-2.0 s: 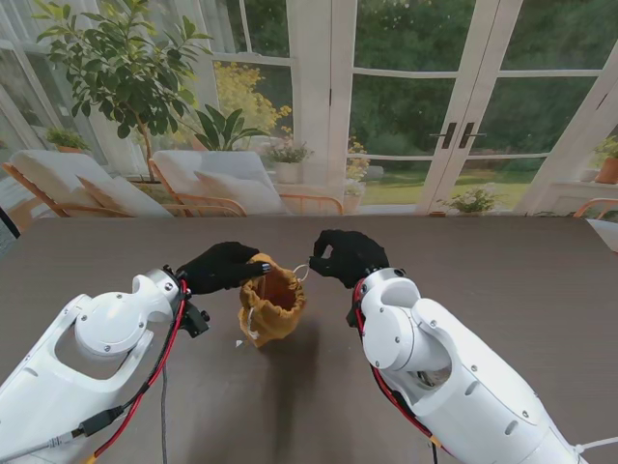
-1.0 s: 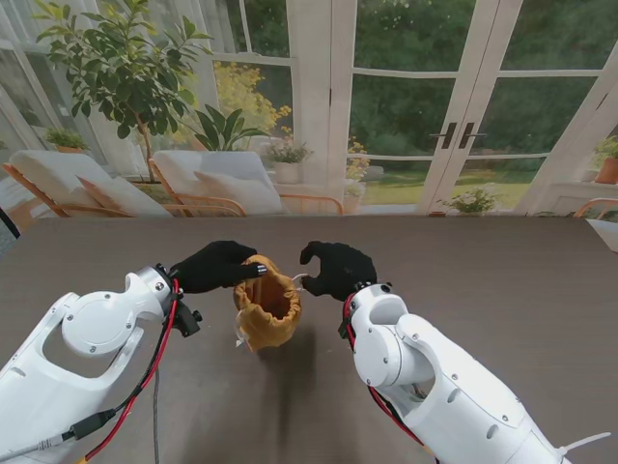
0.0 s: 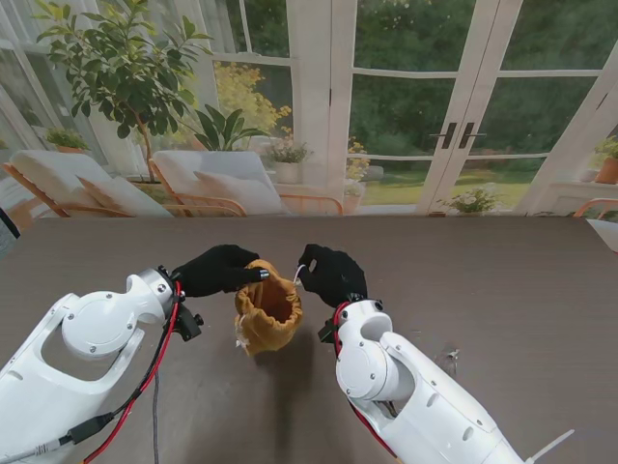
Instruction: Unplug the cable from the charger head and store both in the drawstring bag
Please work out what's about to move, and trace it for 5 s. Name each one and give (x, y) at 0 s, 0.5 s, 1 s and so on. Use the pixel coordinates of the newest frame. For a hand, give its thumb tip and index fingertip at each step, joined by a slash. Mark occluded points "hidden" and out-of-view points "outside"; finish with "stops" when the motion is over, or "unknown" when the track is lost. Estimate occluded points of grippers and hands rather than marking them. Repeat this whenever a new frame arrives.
mustard-yellow drawstring bag: (267, 309) (270, 310) (270, 304) (269, 298) (272, 296) (283, 301) (287, 302) (287, 299) (290, 303) stops
left robot hand: (267, 275)/(259, 257) (268, 276)/(259, 259) (264, 273)/(253, 257) (259, 270)/(247, 255) (250, 267)/(246, 257) (237, 279)/(241, 274) (236, 297)/(236, 285) (242, 311)/(239, 297) (242, 313)/(242, 300) stops
right robot hand: (299, 271)/(301, 264) (304, 263)/(306, 257) (303, 253)/(305, 247) (303, 244)/(304, 237) (301, 235)/(302, 229) (298, 232)/(300, 227) (297, 230)/(299, 225) (296, 229)/(298, 223) (296, 233)/(298, 227) stops

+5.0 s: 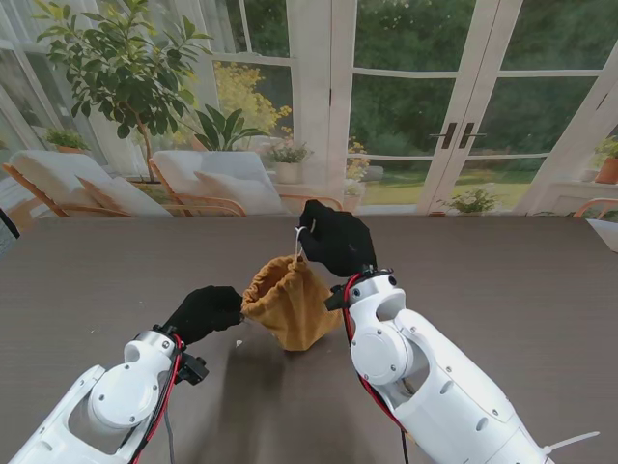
mustard-yellow drawstring bag: (293, 304) (293, 305) (292, 306) (291, 306) (288, 306) (284, 308) (280, 309) (275, 313) (273, 318) stops
left robot hand: (241, 318)/(242, 304) (239, 324)/(239, 310) (239, 331)/(239, 318) (238, 337)/(239, 326) (231, 329)/(232, 320) (231, 337)/(232, 328) (226, 336)/(228, 326) (227, 329)/(229, 318) (228, 322)/(230, 313) (229, 319)/(231, 310) (228, 315)/(231, 306)
right robot hand: (300, 233)/(302, 226) (304, 231)/(306, 224) (306, 230)/(308, 223) (309, 228)/(311, 222) (309, 229)/(312, 222) (310, 229)/(312, 223) (310, 231)/(312, 224) (312, 231)/(313, 224) (313, 232)/(314, 225) (314, 231)/(315, 224) (318, 231)/(318, 224)

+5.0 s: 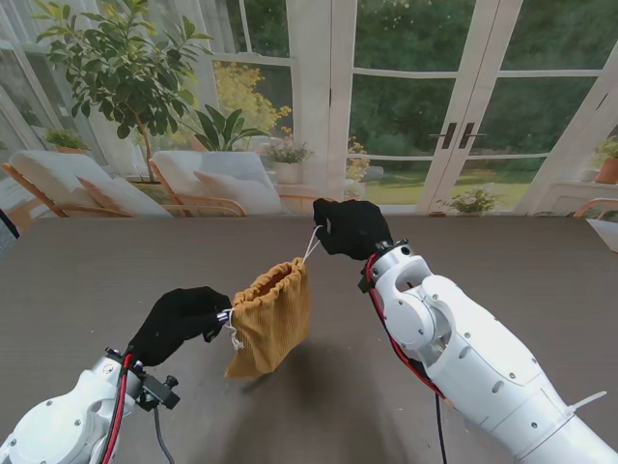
mustard-yellow drawstring bag: (270, 319) (270, 318) (274, 318) (275, 320) (279, 318) (284, 318) (285, 318) (287, 320) stops
left robot hand: (228, 315)/(231, 306) (228, 317)/(230, 307) (225, 320)/(226, 311) (223, 319)/(223, 310) (216, 319)/(218, 309) (215, 315)/(217, 304) (210, 314)/(212, 304) (200, 315)/(203, 305) (193, 317)/(196, 308) stops
right robot hand: (318, 231)/(318, 224) (321, 233)/(320, 225) (325, 235)/(323, 227) (325, 237)/(324, 228) (331, 239)/(328, 230) (336, 241)/(333, 231) (338, 242)/(335, 233) (339, 244)/(337, 234) (344, 244)/(343, 234) (349, 247)/(349, 235) (352, 246)/(352, 235)

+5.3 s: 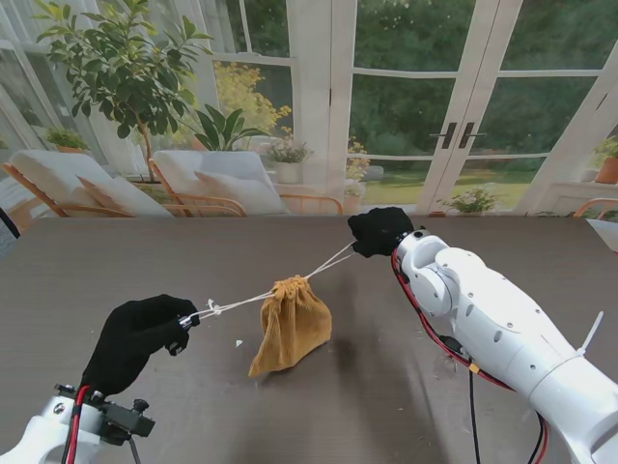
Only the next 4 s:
mustard-yellow drawstring bag: (292, 326) (290, 333) (287, 330) (283, 329) stops
left robot hand: (194, 320)/(197, 311) (217, 309)/(217, 301) (221, 329)/(226, 322) (213, 336)/(223, 317) (211, 334)/(217, 315) (219, 319)/(223, 294) (230, 303)/(233, 270) (237, 312)/(239, 277) (238, 317)/(240, 282)
right robot hand: (353, 246)/(353, 235) (353, 249)/(352, 240) (351, 260)/(350, 251) (348, 276)/(351, 263) (345, 278)/(349, 259) (350, 276)/(355, 255) (365, 276)/(369, 254) (389, 294)/(391, 272) (397, 299)/(398, 277)

